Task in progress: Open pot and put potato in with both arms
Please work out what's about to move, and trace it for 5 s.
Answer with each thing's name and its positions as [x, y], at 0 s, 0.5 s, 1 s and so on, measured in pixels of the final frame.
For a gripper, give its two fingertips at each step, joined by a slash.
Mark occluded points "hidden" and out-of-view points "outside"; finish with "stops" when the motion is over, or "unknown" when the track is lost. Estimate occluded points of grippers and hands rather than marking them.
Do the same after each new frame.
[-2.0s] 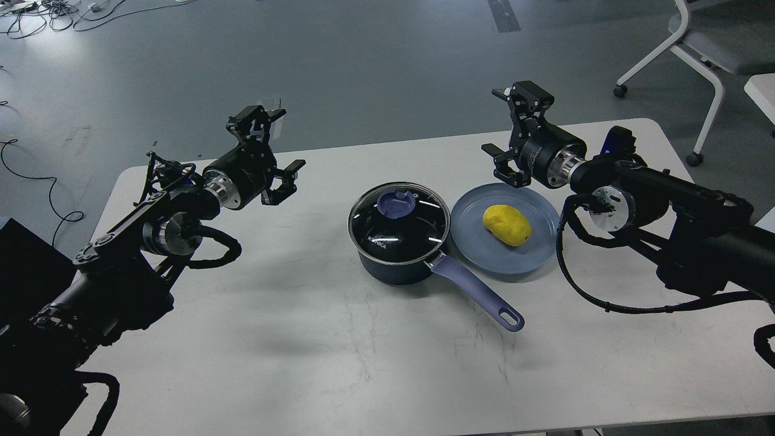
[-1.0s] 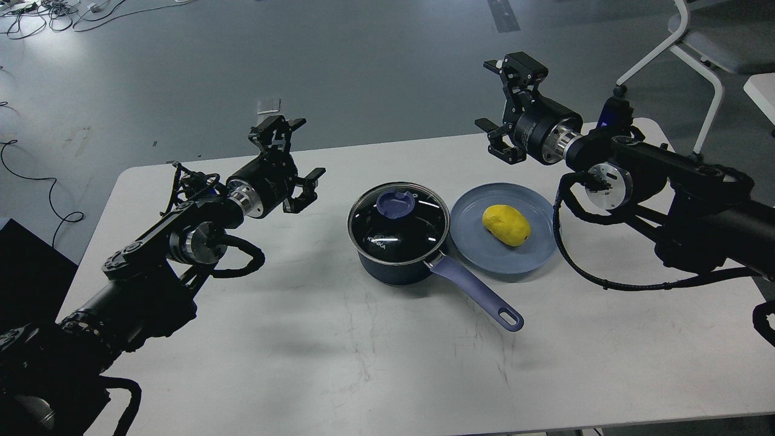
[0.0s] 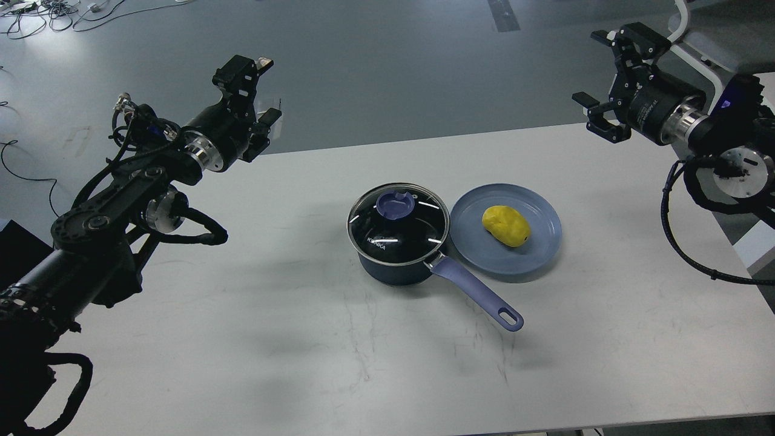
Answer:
glass lid with blue knob: [397, 223] [397, 223] [397, 223] [397, 223] [397, 223] [397, 218] [397, 218] [397, 218] [397, 218] [401, 216] [355, 131]
robot's left gripper: [265, 55]/[275, 102] [371, 142]/[335, 125] [409, 207]/[378, 169] [411, 229]/[383, 191] [403, 223]/[374, 188] [401, 216]/[374, 186] [422, 214]/[394, 182] [420, 211]/[391, 180] [414, 207]/[395, 188] [417, 202]/[402, 187] [359, 109]/[342, 97]
robot's right gripper: [599, 32]/[578, 90] [689, 23]/[658, 80] [698, 52]/[670, 106] [707, 55]/[679, 109] [712, 57]/[684, 110] [709, 59]/[682, 112] [714, 63]/[687, 116] [717, 68]/[691, 120] [724, 72]/[697, 125] [728, 75]/[701, 127] [721, 76]/[695, 128]

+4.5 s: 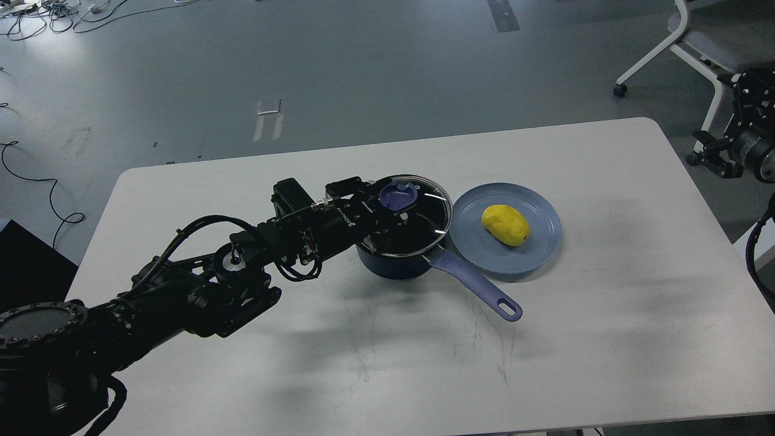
glass lid with blue knob: [401, 216] [354, 130] [250, 255] [275, 263] [283, 270] [268, 263] [257, 259] stops
robot's left gripper: [417, 201]/[402, 186] [355, 108]/[337, 96] [255, 229]/[238, 222] [282, 243]/[264, 235] [292, 273]/[257, 260] [281, 252]/[245, 246] [259, 208]/[225, 209] [177, 33]/[187, 78] [232, 49]/[245, 96] [219, 47]/[233, 94] [233, 60]/[245, 104]
robot's right gripper: [728, 75]/[701, 127] [720, 77]/[694, 129] [688, 95]/[668, 145] [686, 95]/[666, 145] [688, 96]/[668, 146] [686, 91]/[666, 141] [676, 87]/[657, 137] [539, 99]/[558, 127] [500, 197]/[530, 182] [476, 219]/[507, 200] [483, 227]/[506, 212]

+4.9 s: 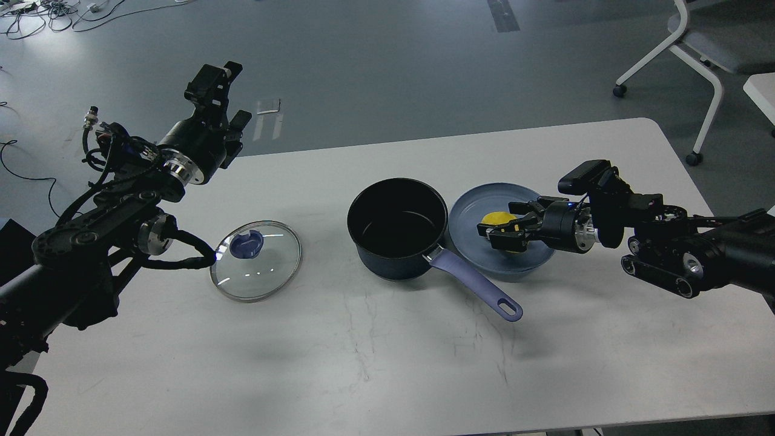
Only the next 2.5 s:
yellow potato: [504, 230] [487, 198] [470, 166] [423, 184] [398, 227] [400, 252]
robot's left gripper: [232, 59]/[243, 104] [240, 62]/[251, 107] [245, 60]/[255, 105] [237, 58]/[248, 103] [239, 44]/[253, 91] [276, 61]/[297, 109]
robot's right gripper: [481, 227]/[508, 210] [500, 230]/[512, 221] [462, 163]/[476, 155] [372, 197]/[402, 172] [375, 164]/[409, 154] [447, 25]/[445, 76]

